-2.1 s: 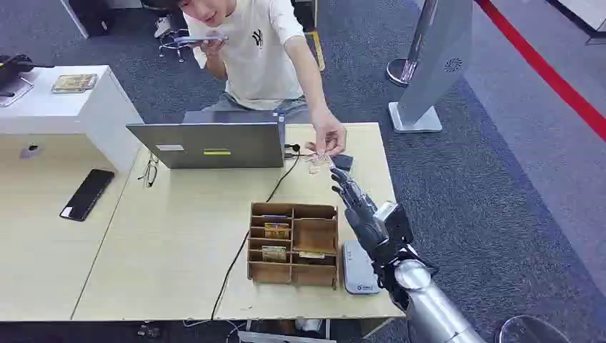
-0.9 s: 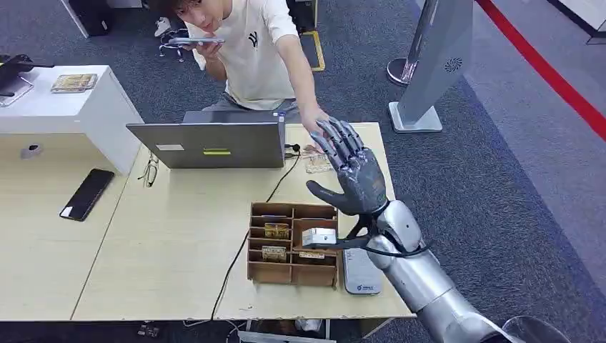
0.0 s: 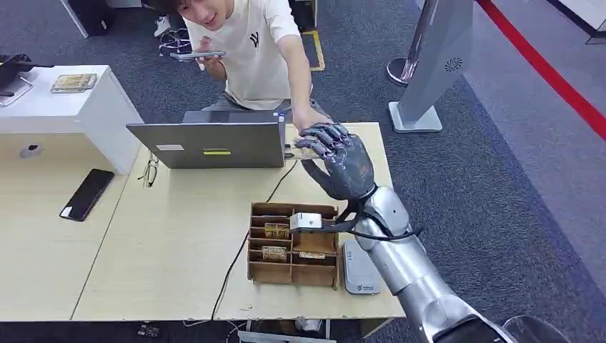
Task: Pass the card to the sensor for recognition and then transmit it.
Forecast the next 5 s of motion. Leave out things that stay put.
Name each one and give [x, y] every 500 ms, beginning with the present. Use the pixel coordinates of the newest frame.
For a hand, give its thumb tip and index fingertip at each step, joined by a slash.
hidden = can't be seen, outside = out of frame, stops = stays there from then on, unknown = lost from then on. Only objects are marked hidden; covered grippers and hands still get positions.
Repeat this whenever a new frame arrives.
yellow patterned card: [314, 153] [314, 153] [320, 155] [334, 161] [357, 183] [365, 190] [377, 197] [380, 202] [376, 215] [379, 226] [382, 237]
gray smartphone: [199, 55] [200, 57] [209, 73] [218, 82] [224, 83] [240, 84] [245, 84] [249, 87] [250, 90] stops
robot hand: [303, 159]/[295, 144] [305, 157]/[298, 151] [314, 156]/[310, 148] [333, 157]/[332, 149] [359, 177]/[357, 169] [367, 184]/[366, 174] [377, 191]/[375, 181] [380, 196]/[377, 185] [378, 211]/[373, 197] [381, 222]/[375, 208] [383, 233]/[377, 219]
human hand on the left: [206, 40]/[221, 58] [207, 41]/[223, 59] [209, 63]/[229, 77] [210, 77]/[234, 83] [215, 81]/[236, 85] [230, 81]/[245, 89] [237, 78]/[249, 88] [241, 82]/[252, 90] [244, 87]/[254, 92] stops
human hand on the right: [307, 143]/[319, 144] [311, 145]/[322, 145] [312, 146]/[324, 146] [316, 135]/[328, 137] [308, 100]/[313, 108] [305, 119]/[312, 121] stops

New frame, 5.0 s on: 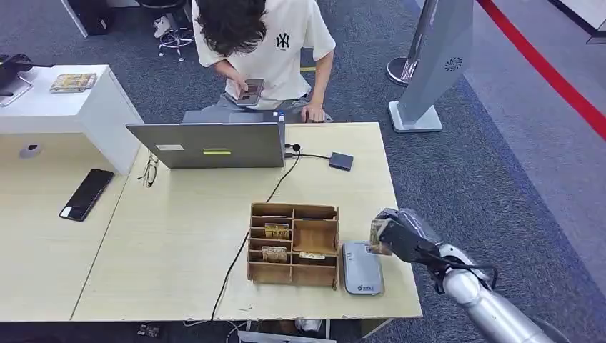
yellow patterned card: [382, 237] [371, 249] [362, 259] stops
gray smartphone: [250, 92] [249, 92] [246, 88] [230, 76] [220, 44] [217, 35] [212, 29] [216, 32] [220, 34] stops
robot hand: [383, 233]/[377, 219] [373, 243]/[365, 229] [364, 251]/[356, 238] stops
human hand on the left: [246, 90]/[254, 95] [241, 92]/[254, 95] [236, 87]/[252, 91] [217, 70]/[242, 82] [217, 49]/[207, 32] [226, 34]/[204, 25] [223, 31]/[199, 19] [226, 33]/[203, 22] [229, 35]/[206, 26] [231, 34]/[209, 25] [233, 34]/[213, 24]
human hand on the right: [303, 119]/[310, 122] [303, 119]/[310, 122] [303, 119]/[310, 122] [251, 44]/[242, 49] [254, 34]/[244, 37] [242, 25]/[232, 25] [242, 25]/[232, 24] [245, 26]/[235, 25] stops

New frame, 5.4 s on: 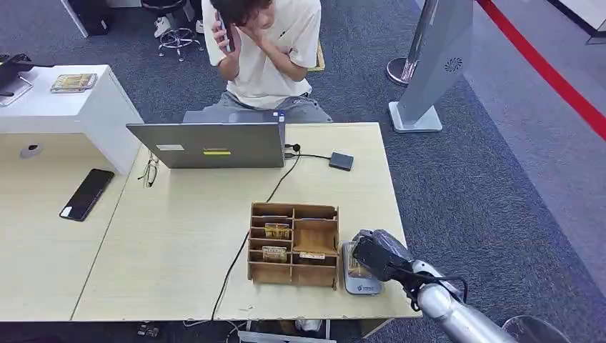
gray smartphone: [225, 32] [223, 32] [221, 32] [222, 33] [223, 34] [224, 34] [225, 35] [225, 36] [223, 39] [226, 56] [234, 82]
human hand on the left: [235, 33]/[215, 23] [233, 33]/[212, 22] [231, 33]/[210, 23] [232, 34]/[210, 24] [233, 35]/[212, 25] [234, 35]/[213, 25] [235, 36]/[213, 26] [233, 38]/[211, 28] [232, 40]/[208, 33] [229, 55]/[219, 54] [224, 78]/[239, 85]
human hand on the right: [250, 27]/[239, 26] [247, 27]/[236, 27] [244, 27]/[233, 27] [245, 28]/[234, 28] [247, 28]/[236, 28] [248, 28]/[237, 28] [250, 30]/[238, 31] [254, 40]/[240, 45] [284, 91]/[283, 96] [297, 116]/[302, 121] [294, 119]/[300, 123]

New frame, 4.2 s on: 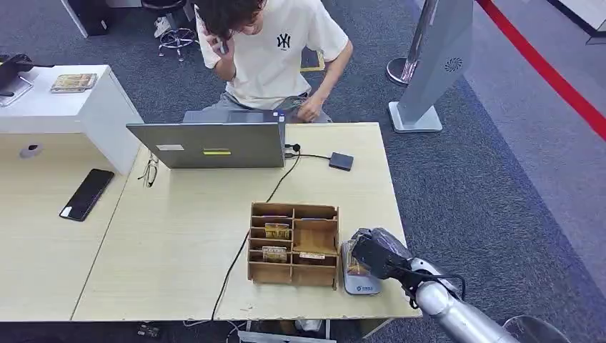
yellow patterned card: [359, 259] [358, 259] [358, 257] [356, 251] [354, 244] [349, 224] [338, 196] [321, 180] [293, 158] [271, 130] [265, 123]
gray smartphone: [222, 40] [229, 66] [236, 87] [235, 88] [234, 89] [234, 89] [233, 86] [223, 66] [208, 30] [205, 24] [199, 24]
robot hand: [360, 251]/[352, 238] [359, 251]/[352, 238] [359, 250]/[351, 237] [358, 244]/[351, 230] [357, 238]/[351, 224] [351, 218]/[347, 205] [340, 188]/[338, 177] [322, 173]/[319, 161] [290, 152]/[287, 140] [266, 124]/[268, 109] [260, 125]/[256, 108]
human hand on the left: [231, 42]/[207, 35] [227, 64]/[227, 66] [224, 82]/[243, 91] [225, 83]/[245, 91] [226, 83]/[247, 90] [230, 83]/[248, 89] [228, 82]/[247, 87] [220, 63]/[230, 66] [217, 30]/[198, 27] [214, 22]/[190, 15] [209, 22]/[184, 14]
human hand on the right: [298, 115]/[304, 120] [296, 117]/[301, 122] [293, 119]/[299, 123] [293, 119]/[299, 123] [293, 119]/[298, 123] [293, 119]/[298, 123] [293, 119]/[298, 123] [293, 119]/[299, 123] [292, 114]/[297, 118] [281, 87]/[285, 93] [279, 100]/[285, 104]

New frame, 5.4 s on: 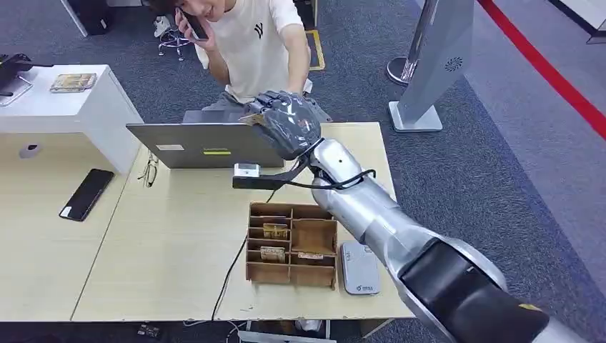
yellow patterned card: [260, 117] [331, 126] [346, 138] stops
gray smartphone: [194, 25] [197, 27] [214, 27] [224, 32] [228, 34] [223, 31] [218, 31] [217, 36] [228, 57] [242, 89] [243, 87]
robot hand: [256, 126]/[246, 108] [265, 150]/[246, 97] [266, 158]/[281, 97] [283, 185]/[298, 133] [298, 197]/[292, 189] [294, 215]/[290, 193] [303, 217]/[297, 195] [306, 219]/[301, 198] [306, 224]/[300, 205] [303, 232]/[296, 215] [306, 231]/[301, 217]
human hand on the left: [205, 23]/[178, 12] [208, 25]/[180, 16] [223, 26]/[199, 21] [233, 33]/[212, 27] [237, 35]/[214, 25] [231, 31]/[209, 25] [226, 32]/[204, 27] [224, 36]/[201, 32] [226, 56]/[216, 54] [232, 85]/[245, 93] [244, 78]/[249, 91]
human hand on the right: [276, 110]/[285, 113] [334, 123]/[341, 127] [337, 129]/[347, 132] [302, 118]/[307, 122] stops

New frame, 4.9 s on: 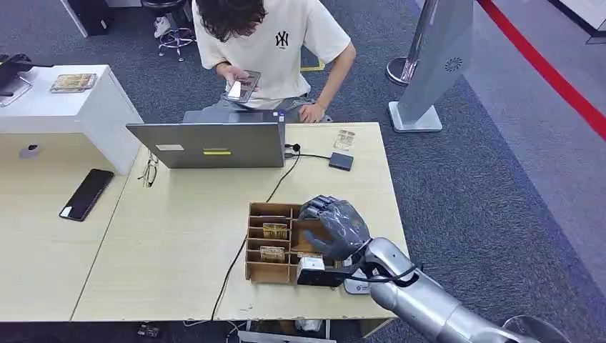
yellow patterned card: [310, 220] [310, 220] [310, 220] [310, 220] [313, 218] [315, 214] [315, 210] [315, 204] [315, 195] [313, 186] [304, 180]
gray smartphone: [242, 87] [243, 86] [243, 88] [242, 88] [236, 81] [233, 81] [231, 81] [226, 71] [216, 47] [207, 27] [202, 22]
robot hand: [305, 232]/[299, 216] [310, 225]/[308, 219] [309, 226]/[304, 206] [310, 227]/[303, 203] [313, 224]/[311, 206] [316, 218]/[314, 207] [319, 214]/[316, 206] [322, 208]/[318, 200] [325, 198]/[321, 191] [325, 189]/[323, 183] [319, 185]/[316, 177]
human hand on the left: [247, 77]/[249, 91] [232, 82]/[248, 91] [237, 81]/[254, 91] [239, 77]/[255, 92] [229, 75]/[250, 83] [224, 77]/[248, 82] [222, 77]/[247, 81] [220, 67]/[236, 70] [218, 44]/[212, 42] [216, 25]/[191, 18] [213, 20]/[187, 11]
human hand on the right: [300, 118]/[305, 122] [300, 118]/[305, 122] [300, 118]/[305, 122] [300, 118]/[305, 122] [300, 118]/[305, 122] [300, 118]/[305, 122] [300, 118]/[304, 122] [297, 117]/[301, 122] [290, 112]/[293, 120] [284, 107]/[286, 117] [278, 100]/[280, 108]

